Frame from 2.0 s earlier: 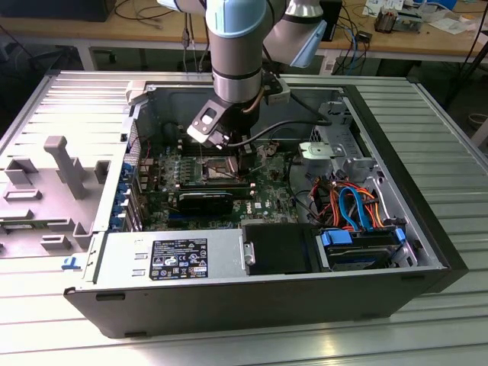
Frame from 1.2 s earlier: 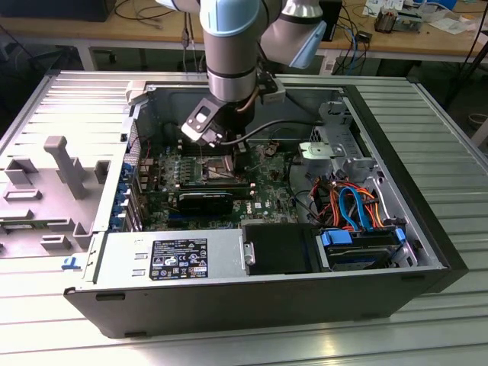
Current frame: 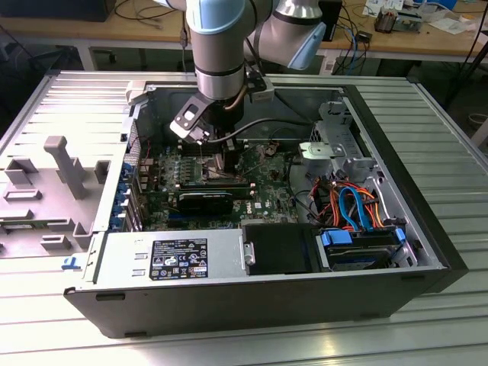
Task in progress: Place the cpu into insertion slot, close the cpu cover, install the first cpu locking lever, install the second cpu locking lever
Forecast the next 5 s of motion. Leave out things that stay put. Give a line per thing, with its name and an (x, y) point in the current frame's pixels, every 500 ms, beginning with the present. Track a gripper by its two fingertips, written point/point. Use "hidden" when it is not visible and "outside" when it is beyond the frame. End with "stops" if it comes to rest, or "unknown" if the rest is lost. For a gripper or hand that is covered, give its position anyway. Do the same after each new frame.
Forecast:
gripper: (229, 170)/(224, 155) (228, 171)/(225, 156) (228, 172)/(226, 157) (225, 173)/(224, 158) (222, 176)/(221, 160) stops

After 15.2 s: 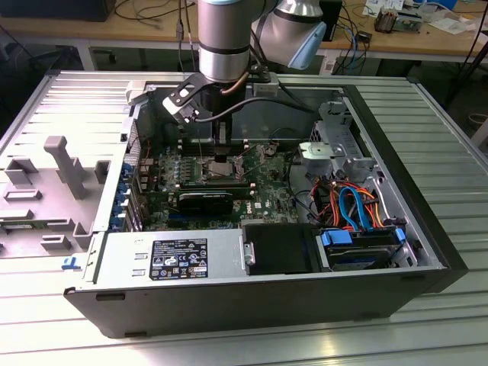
gripper: (221, 161)/(221, 161) (221, 161)/(221, 161) (230, 161)/(230, 161) (235, 161)/(235, 161) (240, 160)/(240, 160) (246, 157)/(246, 157) (251, 155)/(251, 155) (262, 152)/(261, 151) (272, 150)/(272, 150) stops

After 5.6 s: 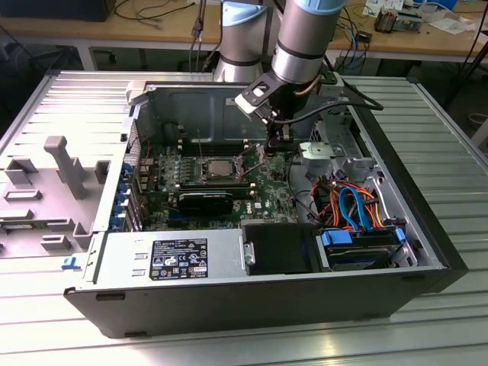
metal CPU socket cover: (250, 159) (246, 158) (242, 157) (237, 156) (233, 158) (229, 159) (225, 161) (223, 163) (222, 166) stops
gripper: (268, 152)/(268, 151) (261, 152)/(261, 151) (255, 152)/(255, 151) (243, 152)/(243, 151) (237, 152)/(237, 151) (229, 153)/(229, 153) (220, 158)/(220, 158) (215, 162)/(215, 161) (212, 164)/(212, 164) stops

